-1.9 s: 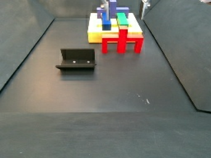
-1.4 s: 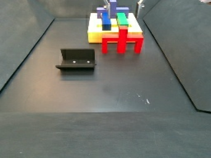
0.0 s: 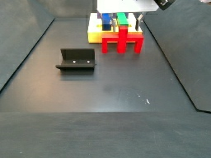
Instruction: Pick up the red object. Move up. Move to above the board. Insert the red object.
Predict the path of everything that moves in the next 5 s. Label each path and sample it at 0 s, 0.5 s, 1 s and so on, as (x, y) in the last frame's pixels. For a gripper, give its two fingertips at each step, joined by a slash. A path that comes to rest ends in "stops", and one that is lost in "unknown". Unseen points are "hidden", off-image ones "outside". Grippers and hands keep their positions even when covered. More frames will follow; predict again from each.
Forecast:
red three-legged block: (122, 40) (122, 40) (122, 40) (122, 40) (122, 40) (124, 39) (126, 38) (126, 36) (127, 28) (130, 8) hidden
gripper: (114, 31)/(135, 29) (116, 33)/(137, 31) (117, 34)/(138, 32) (117, 34)/(138, 32) (117, 34)/(138, 32) (123, 33)/(132, 32) (123, 33)/(133, 32) (122, 31)/(132, 30) (122, 21)/(132, 20) outside outside

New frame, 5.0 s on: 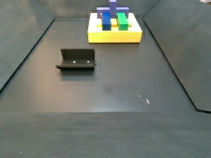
red three-legged block: hidden hidden hidden (116, 0) (114, 3) (112, 6) (111, 7) (113, 6) (114, 11) (115, 14) (115, 15)
gripper: outside outside outside outside outside outside outside outside (109, 4)/(118, 3) (109, 7)/(118, 6) (110, 8)/(118, 8)

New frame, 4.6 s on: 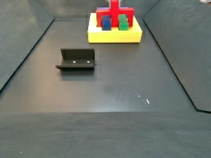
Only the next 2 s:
red three-legged block: (115, 14) (115, 15) (115, 15) (115, 17) (114, 19)
gripper: (110, 7)/(118, 7) (110, 9)/(118, 8) (110, 9)/(118, 9) (109, 11)/(117, 11) (110, 13)/(118, 13)

